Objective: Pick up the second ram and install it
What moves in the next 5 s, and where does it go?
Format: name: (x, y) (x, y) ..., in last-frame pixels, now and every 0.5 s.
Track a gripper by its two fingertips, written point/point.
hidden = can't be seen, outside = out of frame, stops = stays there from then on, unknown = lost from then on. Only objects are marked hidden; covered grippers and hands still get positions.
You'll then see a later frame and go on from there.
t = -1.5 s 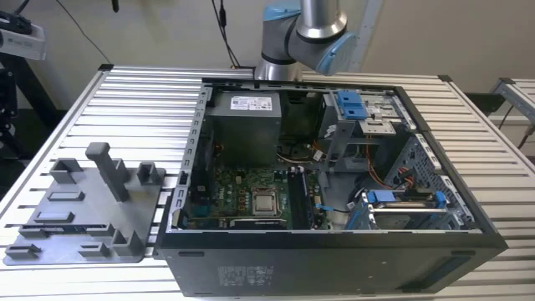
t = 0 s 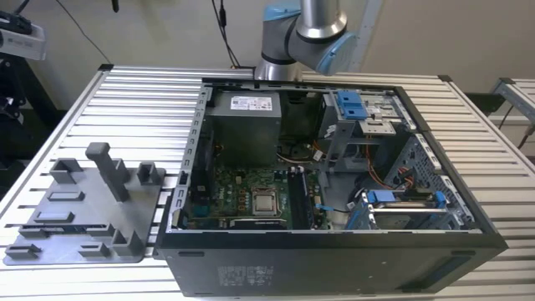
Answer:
gripper: (22, 144)/(3, 169) (22, 144)/(3, 169) (22, 144)/(3, 169) (24, 146)/(5, 171) (27, 150)/(9, 175) (31, 154)/(13, 180) (34, 159)/(17, 184) (38, 163)/(21, 188) (40, 167)/(25, 192) (42, 171)/(27, 195) (45, 174)/(30, 199)

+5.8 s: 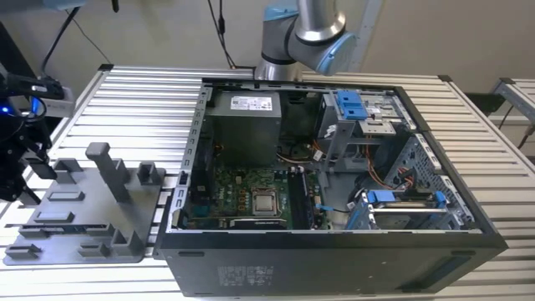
gripper: (49, 180)/(35, 205) (51, 184)/(38, 209) (54, 188)/(40, 213) (56, 192)/(43, 216) (59, 195)/(46, 219) (61, 199)/(48, 223) (62, 202)/(50, 226) (65, 205)/(53, 229) (67, 208)/(55, 232) (68, 211)/(57, 235) (68, 214)/(57, 237)

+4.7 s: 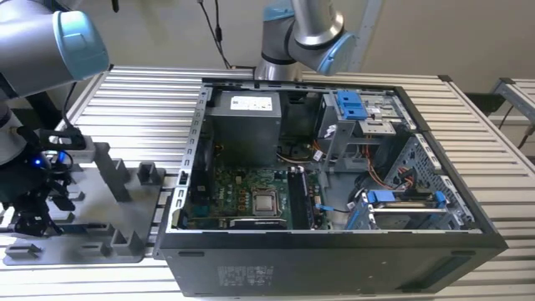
gripper: (68, 212)/(57, 236) (68, 215)/(57, 238) (68, 218)/(56, 242) (67, 219)/(56, 243) (67, 219)/(56, 244) (66, 222)/(58, 241) (65, 227)/(60, 236) stops

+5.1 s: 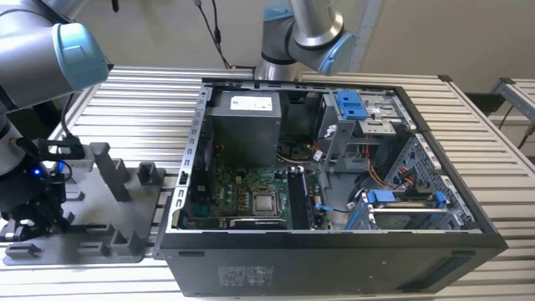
RAM stick: (66, 229) (63, 226) (60, 222) (56, 218) (52, 214) (48, 209) (44, 205) (41, 201) (36, 197) (31, 193) (26, 188)
gripper: (63, 231)/(62, 233) (60, 228)/(59, 231) (56, 225)/(54, 227) (49, 219)/(48, 221) (44, 213)/(43, 215) (40, 210)/(39, 212) (38, 208)/(37, 210) (35, 204)/(33, 206) (30, 199)/(28, 202) (25, 195)/(23, 197) (19, 190)/(18, 192)

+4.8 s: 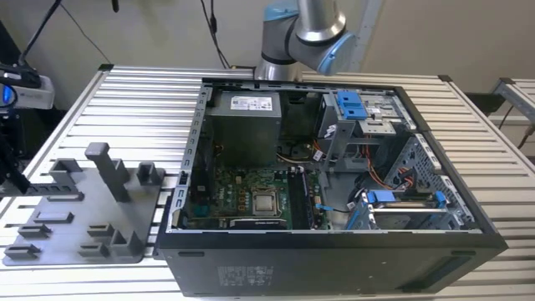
RAM stick: (28, 190) (23, 184) (18, 178) (13, 172) (7, 165) (2, 159) (0, 152) (0, 147) (0, 144) (0, 144) (5, 144)
gripper: (22, 192)/(20, 194) (16, 187)/(15, 189) (11, 181)/(9, 184) (4, 175)/(3, 178) outside outside outside outside outside outside outside

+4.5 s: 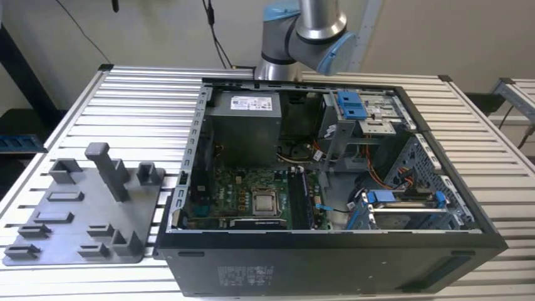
RAM stick: (0, 144) (5, 144) (10, 144) (16, 144) (21, 144) (31, 144) (43, 144) (54, 144) (66, 144) (77, 144) (87, 144)
gripper: outside outside outside (2, 146)/outside (12, 146)/(10, 148) (21, 146)/(20, 148) (33, 146)/(31, 148) (45, 146)/(44, 148) (60, 145)/(59, 148) (73, 145)/(72, 147) (83, 145)/(82, 147)

